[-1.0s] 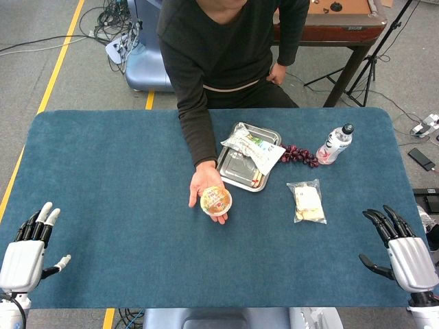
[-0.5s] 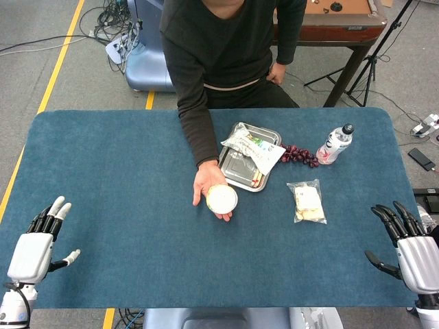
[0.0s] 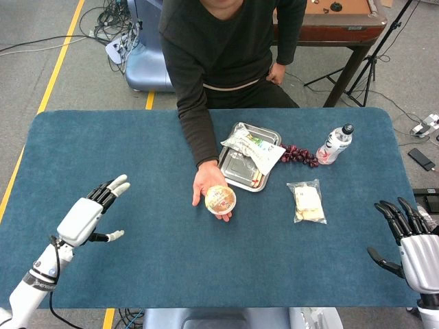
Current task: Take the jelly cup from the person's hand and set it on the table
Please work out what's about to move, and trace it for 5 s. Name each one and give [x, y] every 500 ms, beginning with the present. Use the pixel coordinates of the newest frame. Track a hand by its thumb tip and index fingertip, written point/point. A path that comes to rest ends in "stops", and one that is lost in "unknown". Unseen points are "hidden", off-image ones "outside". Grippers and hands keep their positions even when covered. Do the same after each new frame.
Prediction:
orange jelly cup: [220, 199] [220, 199] [221, 200] [222, 199] [224, 200] [222, 205] [181, 188] [163, 197] [159, 202] stops
left robot hand: [123, 232]/[129, 184] [169, 222]/[191, 180] [197, 220]/[229, 186] [213, 222]/[250, 195] [213, 219]/[244, 193] [216, 221]/[235, 198] [182, 204]/[196, 179] [163, 213]/[177, 189] [158, 215]/[173, 185] [133, 211]/[143, 169] [103, 210]/[103, 165]
right robot hand: [368, 248]/[375, 204] [368, 249]/[375, 205] [371, 250]/[377, 206] [375, 252]/[384, 207] [381, 254]/[390, 210] [380, 254]/[390, 210] [375, 252]/[383, 208] [370, 252]/[377, 208] [371, 251]/[378, 207] [371, 251]/[377, 207] [368, 252]/[372, 208]
human hand on the left: [194, 205]/[219, 219] [194, 205]/[219, 219] [195, 206]/[219, 219] [195, 206]/[220, 219] [197, 206]/[222, 219] [197, 204]/[219, 219] [208, 202]/[222, 216] stops

